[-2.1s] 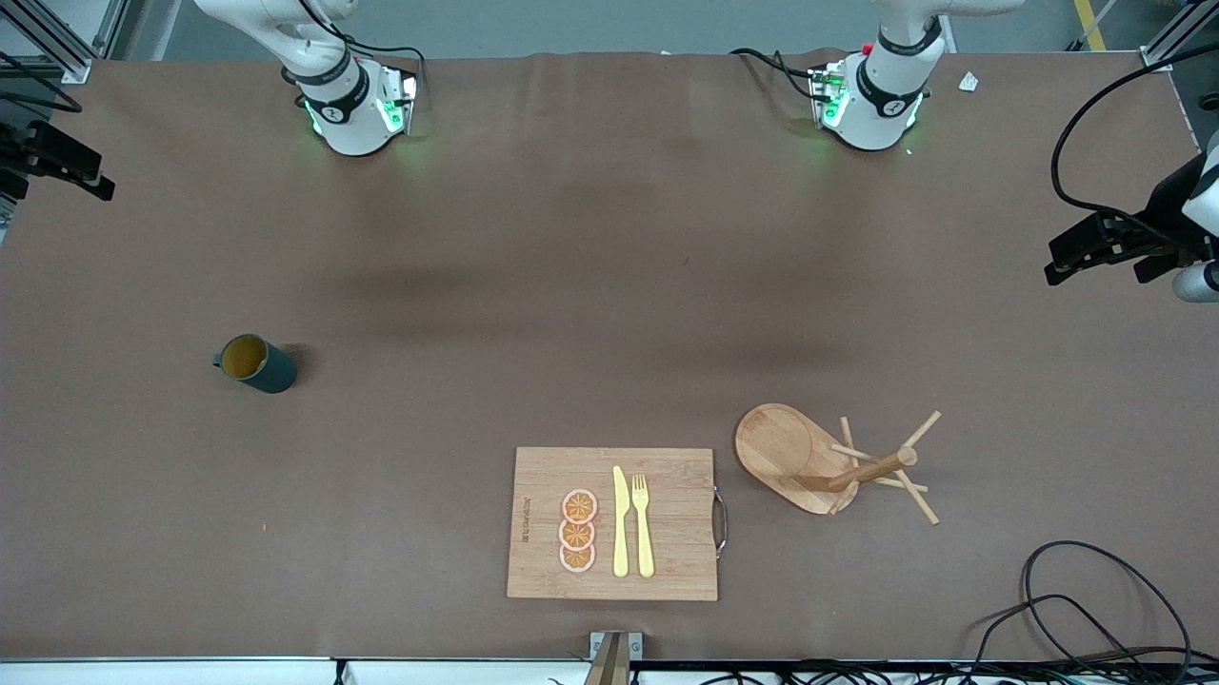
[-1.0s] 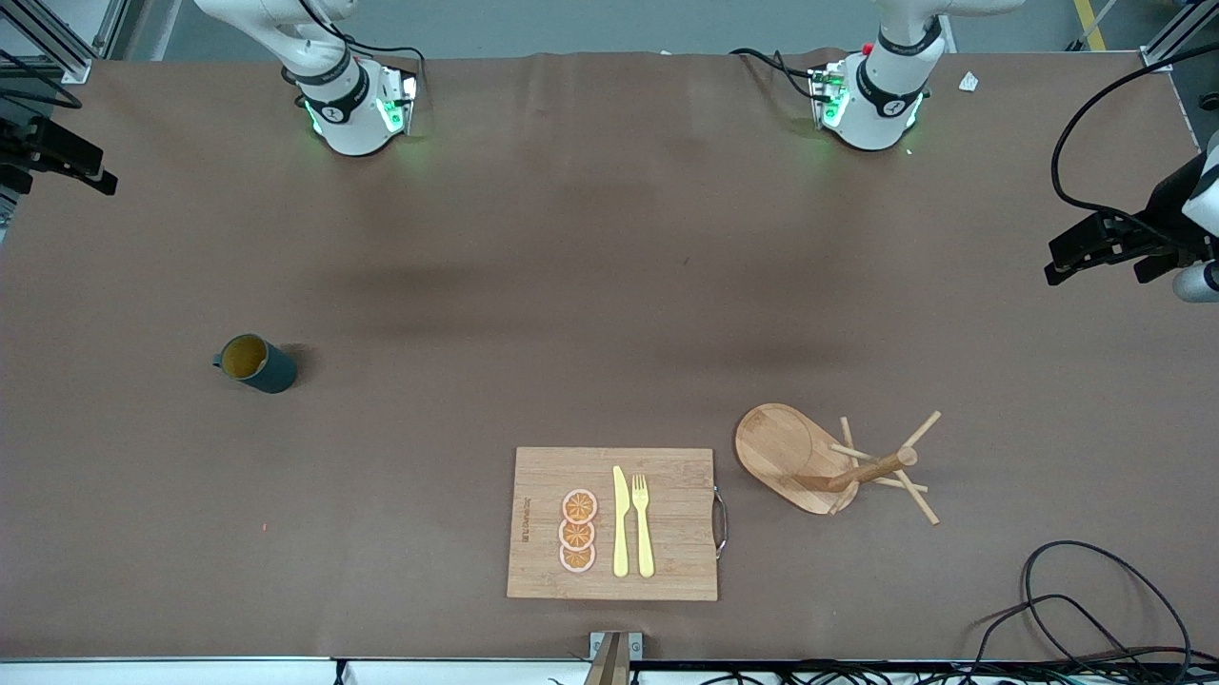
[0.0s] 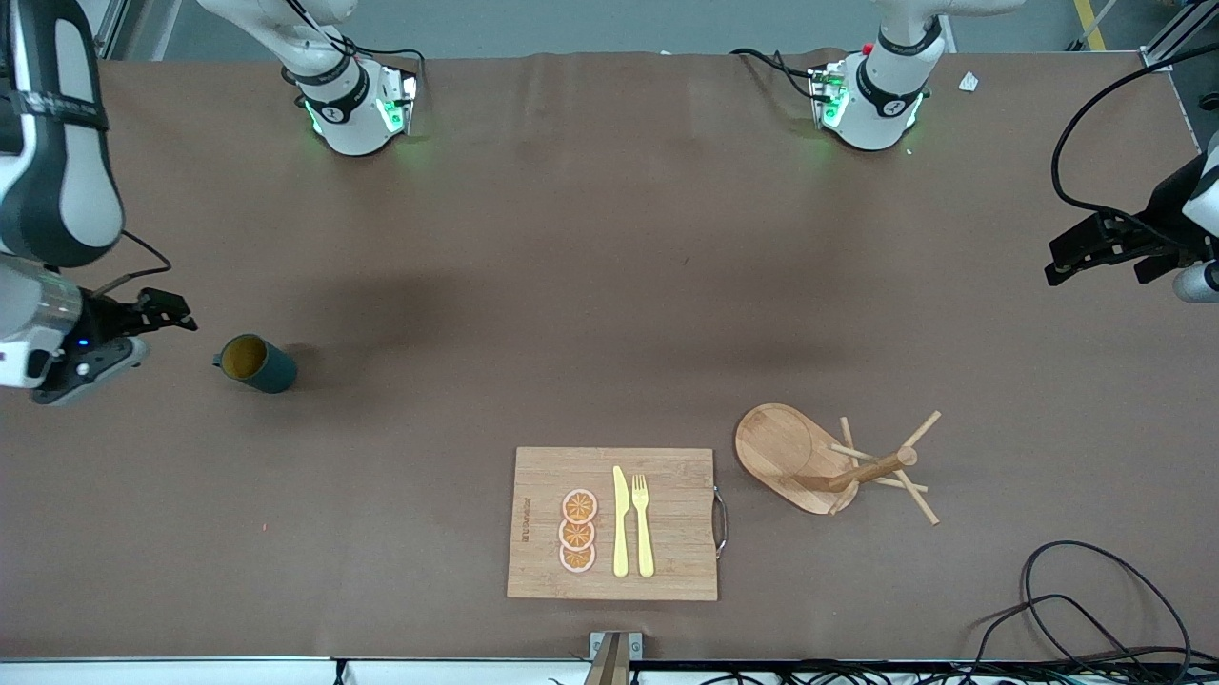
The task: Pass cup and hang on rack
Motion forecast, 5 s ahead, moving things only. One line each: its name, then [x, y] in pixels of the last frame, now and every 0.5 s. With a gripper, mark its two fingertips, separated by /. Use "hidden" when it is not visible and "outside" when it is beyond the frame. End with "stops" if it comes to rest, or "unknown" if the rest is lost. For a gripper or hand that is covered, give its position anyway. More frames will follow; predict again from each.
teal mug with yellow interior: [257, 363] [257, 363] [257, 363] [284, 355] [317, 345] [363, 335] [461, 327] [559, 318] [620, 313] [636, 312] [634, 316]
robot's left gripper: [1052, 279]/[1135, 276] [1052, 279]/[1135, 276] [1052, 279]/[1135, 276] [1052, 279]/[1135, 276] [1052, 279]/[1135, 276] [1052, 279]/[1135, 277] [1052, 279]/[1135, 277] [1052, 280]/[1135, 277] [1047, 290]/[1129, 286] [1040, 290]/[1123, 286] [959, 294]/[1029, 269]
robot's right gripper: [134, 358]/[188, 325] [188, 388]/[226, 345] [216, 393]/[245, 356] [232, 378]/[241, 367] [254, 360]/[256, 358] [341, 343]/[343, 342] [467, 321]/[470, 321] [556, 317]/[558, 317] [600, 310]/[603, 310] [612, 309]/[615, 309] [609, 316]/[612, 316]

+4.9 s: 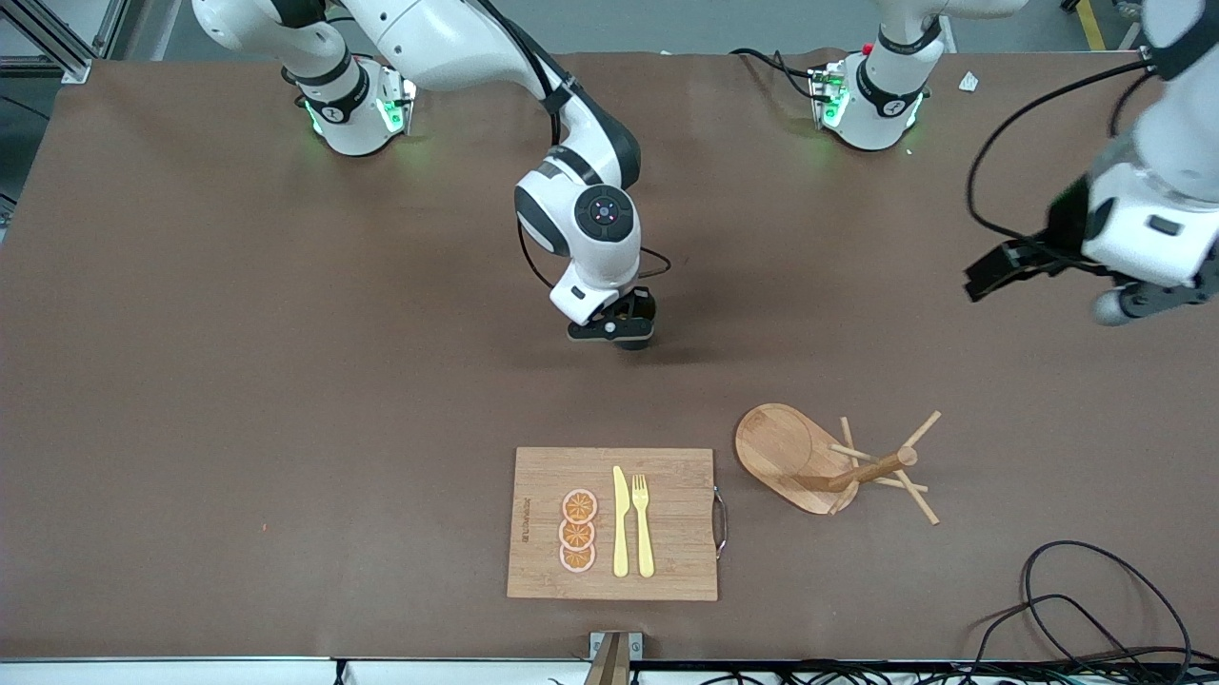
robot's left gripper: [978, 294]/[1049, 272] [879, 303]/[943, 268] [815, 304]/[875, 264] [774, 297]/[831, 255] [709, 293]/[759, 249] [634, 289]/[675, 247] [595, 285]/[631, 250] [593, 295]/[628, 263] [597, 307]/[632, 276] [607, 321]/[641, 290] [609, 322]/[640, 294]
robot's right gripper: [608, 316]/[610, 316] [612, 316]/[617, 315] [601, 322]/[641, 315] [573, 316]/[625, 304] [361, 336]/[422, 339] [211, 341]/[275, 344] [159, 313]/[226, 319] [137, 293]/[204, 295] [74, 274]/[147, 277] [75, 275]/[148, 277] [75, 263]/[148, 265]

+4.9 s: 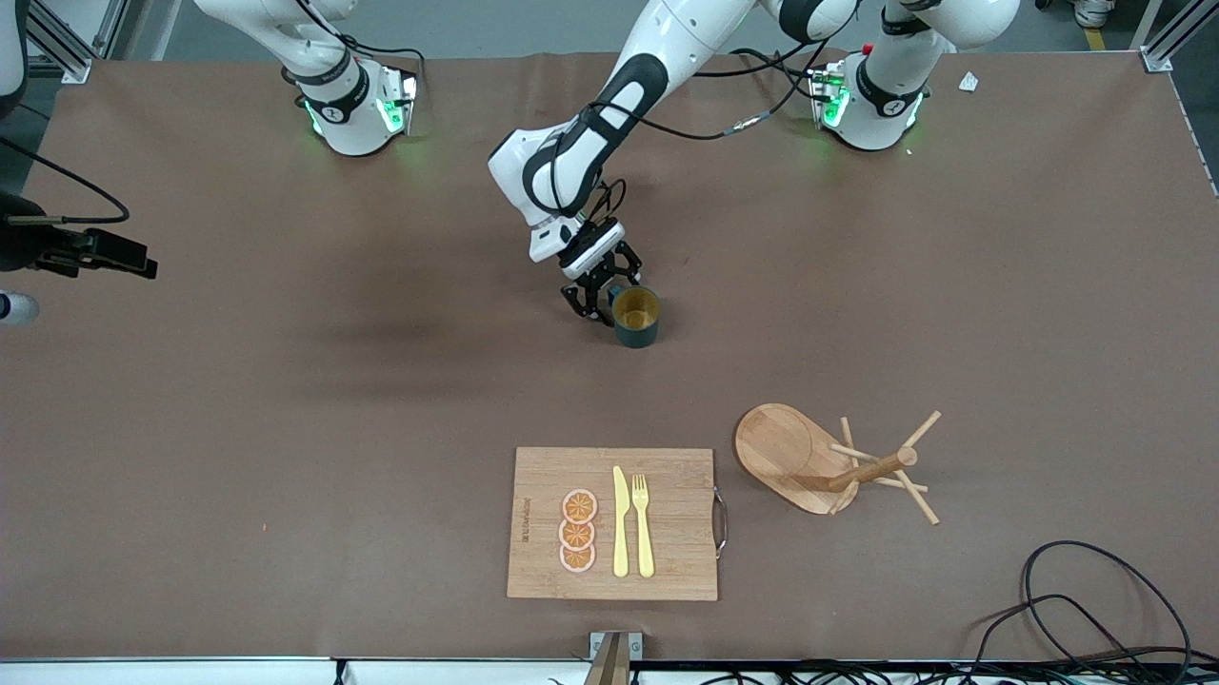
teal mug with yellow interior: [634, 316] [638, 318] [634, 321] [630, 320] [620, 317] [614, 330] [645, 386] [679, 419] [715, 445] [759, 441] [803, 437]
robot's left gripper: [608, 322]/[640, 293] [616, 319]/[635, 302] [618, 316]/[626, 309] [611, 322]/[619, 314] [581, 298]/[589, 289] [568, 316]/[576, 307] [606, 361]/[613, 350] [646, 397]/[652, 386] [693, 423]/[696, 412] [747, 419]/[749, 409] [773, 405]/[774, 396]
robot's right gripper: [79, 269]/[151, 270] [79, 241]/[153, 241] [73, 220]/[148, 219] [56, 199]/[134, 199] [27, 193]/[107, 195] [28, 201]/[109, 202] [41, 206]/[119, 207] [38, 204]/[117, 205] [39, 200]/[118, 202] [30, 190]/[110, 192] [29, 188]/[109, 190]

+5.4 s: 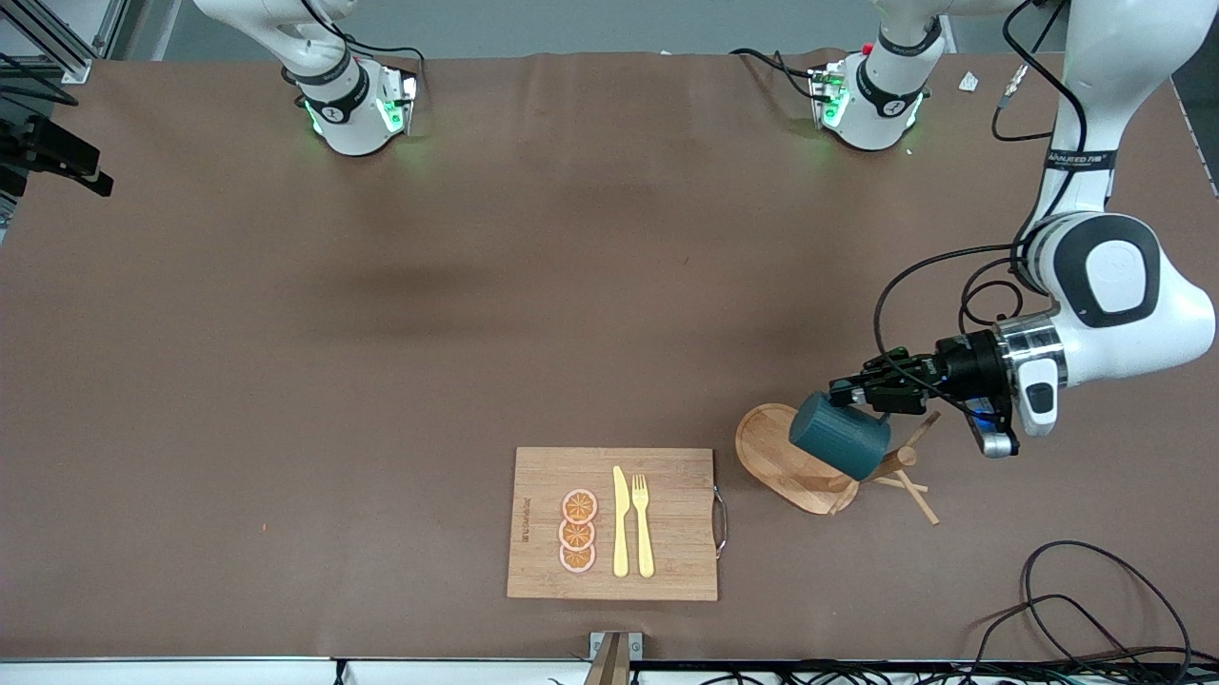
robot's left gripper: [832, 399]/[831, 392] [837, 394]/[835, 389] [855, 400]/[851, 393] [886, 406]/[871, 384] [937, 358]/[935, 330] [970, 315]/[1007, 290] [961, 283]/[1031, 270] [987, 248]/[1063, 241] [1014, 247]/[1094, 240] [1034, 241]/[1119, 239] [1054, 241]/[1143, 241]

